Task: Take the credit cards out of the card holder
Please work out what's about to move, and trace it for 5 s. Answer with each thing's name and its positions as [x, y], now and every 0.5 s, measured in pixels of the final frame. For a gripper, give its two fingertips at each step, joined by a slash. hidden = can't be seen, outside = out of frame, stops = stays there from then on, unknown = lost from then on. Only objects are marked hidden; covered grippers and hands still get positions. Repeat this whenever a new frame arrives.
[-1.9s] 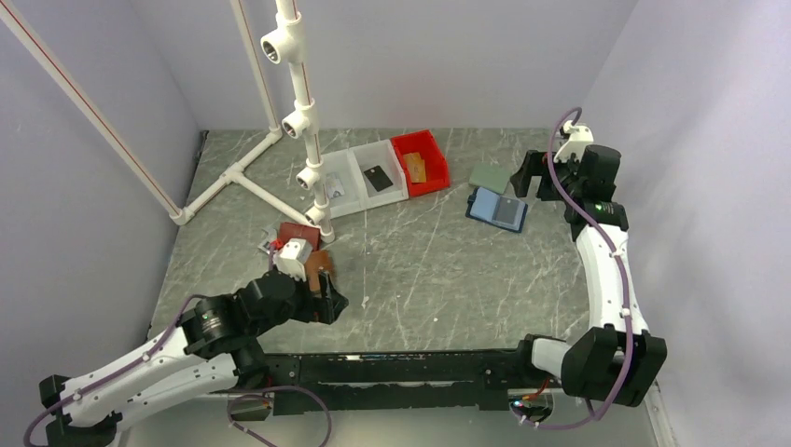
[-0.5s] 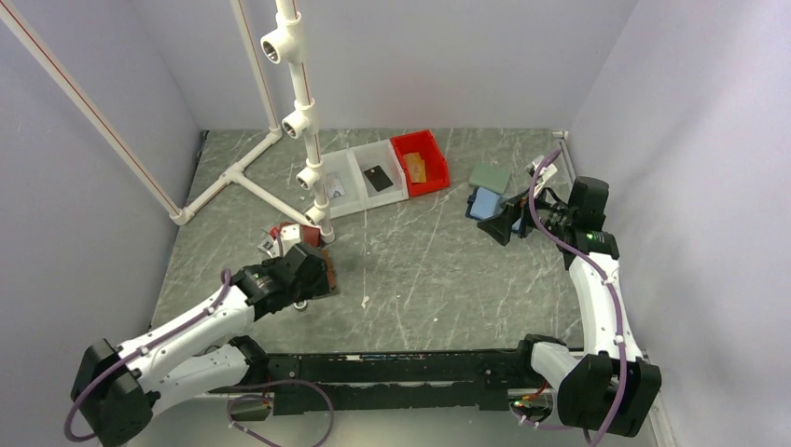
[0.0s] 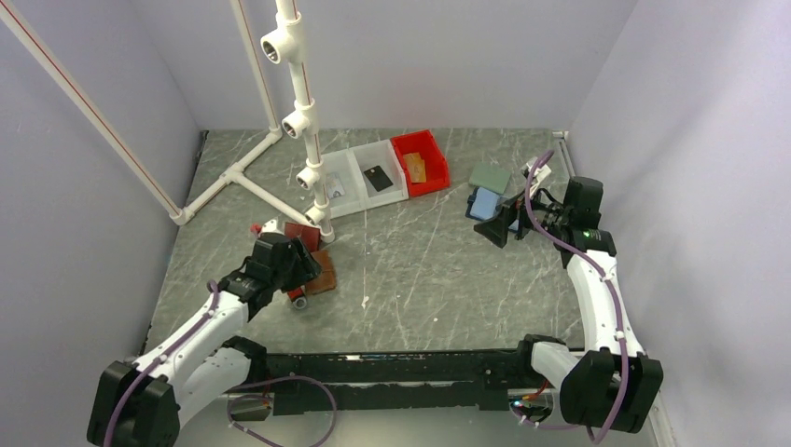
brown leather card holder: [319, 272] [320, 271] [321, 270] [332, 280] [365, 293] [392, 283] [402, 278] [406, 278] stops
robot's left gripper: [304, 276]/[321, 268] [301, 286]/[319, 276] [313, 279]/[314, 278] [321, 288]/[321, 288] [352, 303]/[352, 303] [382, 289]/[382, 289] [397, 282]/[397, 282] [398, 285]/[398, 285] stops
robot's right gripper: [476, 226]/[496, 208] [475, 226]/[495, 208] [475, 226]/[495, 208] [471, 230]/[491, 211] [453, 251]/[466, 225] [447, 262]/[456, 234] [431, 273]/[439, 247] [424, 280]/[432, 258] [416, 283]/[423, 268] [411, 281]/[419, 267] [410, 279]/[415, 270]

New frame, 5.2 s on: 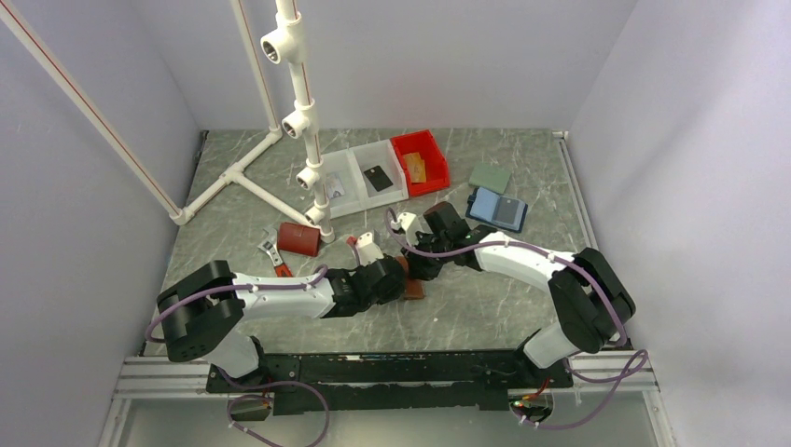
robot's left gripper: [402, 284]/[402, 284] [397, 285]/[397, 285] [371, 298]/[390, 292] [374, 295]/[404, 297] [375, 290]/[407, 293] [393, 288]/[427, 296] [391, 290]/[426, 298] [389, 286]/[425, 290] [383, 285]/[416, 287] [388, 286]/[419, 288] [392, 287]/[414, 288]

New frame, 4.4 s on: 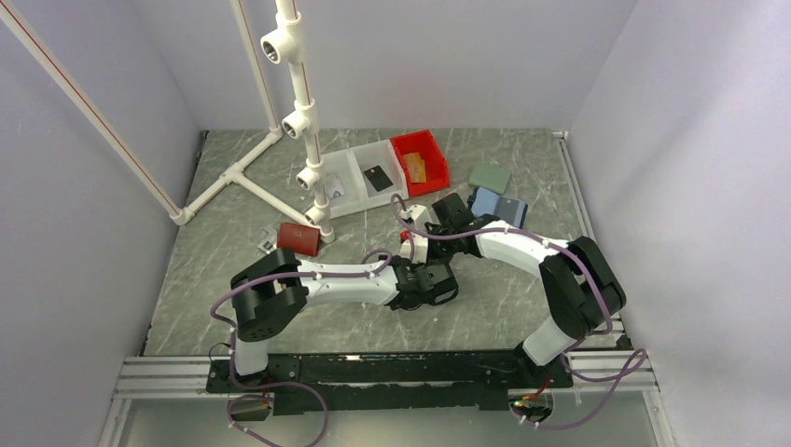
robot's left gripper: [387, 286]/[419, 288] [392, 287]/[415, 288] [391, 288]/[402, 288] [387, 285]/[387, 285] [366, 289]/[366, 289] [355, 308]/[355, 308] [350, 310]/[365, 308] [369, 298]/[385, 300] [412, 289]/[422, 290] [387, 291]/[400, 290] [373, 291]/[393, 289]

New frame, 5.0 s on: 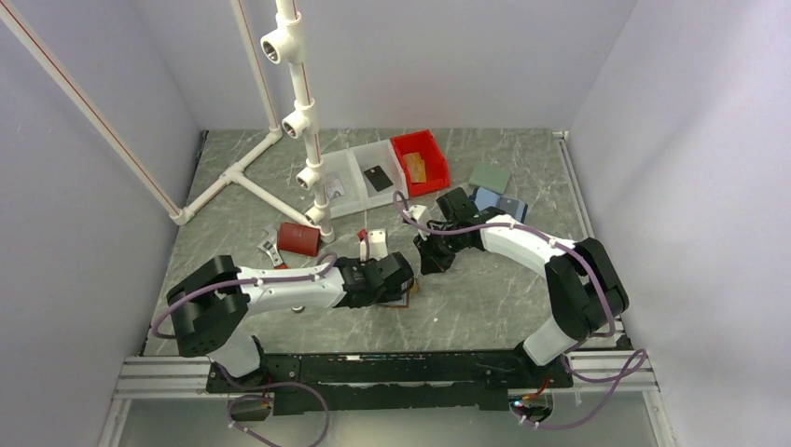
robot's left gripper: [373, 290]/[395, 288] [380, 287]/[405, 289] [375, 286]/[392, 288] [368, 286]/[389, 288] [366, 285]/[390, 288] [367, 286]/[383, 288] [365, 287]/[368, 288] [364, 292]/[364, 292] [373, 305]/[373, 305] [351, 311]/[356, 309] [338, 306]/[348, 304]
robot's right gripper: [422, 272]/[423, 271] [422, 272]/[423, 271] [422, 272]/[422, 271] [422, 272]/[422, 272] [422, 272]/[422, 272] [422, 272]/[422, 272] [422, 272]/[422, 272] [415, 281]/[417, 276] [407, 283]/[408, 278] [392, 299]/[394, 296] [393, 302]/[395, 298]

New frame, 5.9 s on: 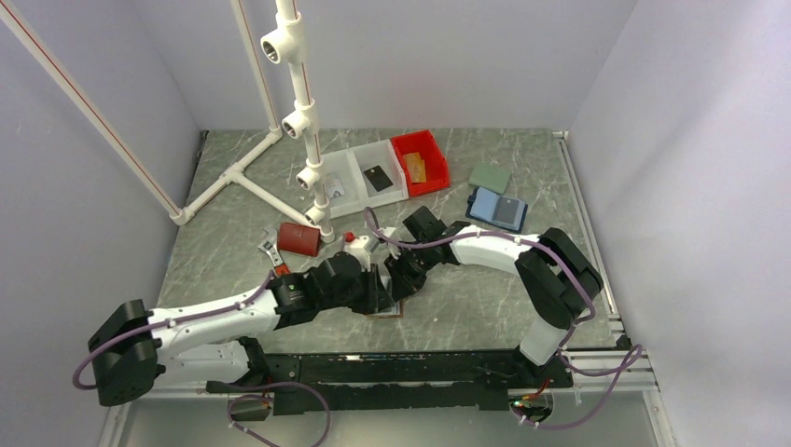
robot's left gripper: [390, 301]/[393, 302] [390, 310]/[394, 311] [378, 305]/[382, 305] [364, 303]/[374, 303] [362, 303]/[373, 302] [363, 302]/[374, 300] [372, 302]/[382, 300] [366, 301]/[380, 297] [366, 298]/[375, 294] [369, 297]/[374, 293] [373, 295]/[373, 295]

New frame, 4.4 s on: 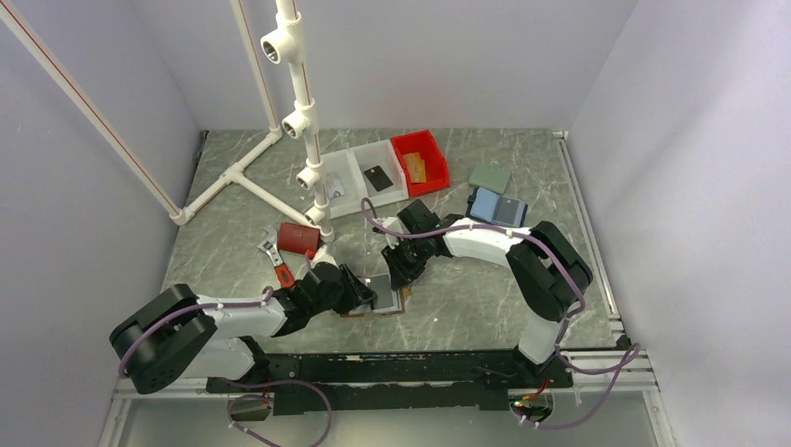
robot's left gripper: [368, 297]/[374, 293] [373, 295]/[373, 295] [365, 300]/[365, 300] [361, 304]/[361, 304] [365, 303]/[365, 303] [375, 304]/[375, 304] [378, 299]/[378, 299] [378, 299]/[378, 299] [379, 302]/[379, 302] [377, 302]/[377, 302] [372, 304]/[372, 304]
robot's right gripper: [393, 288]/[395, 285] [393, 288]/[396, 285] [390, 289]/[393, 287] [387, 295]/[394, 286] [397, 298]/[405, 281] [398, 299]/[400, 283] [398, 305]/[398, 295] [399, 307]/[398, 303] [401, 310]/[399, 306] stops

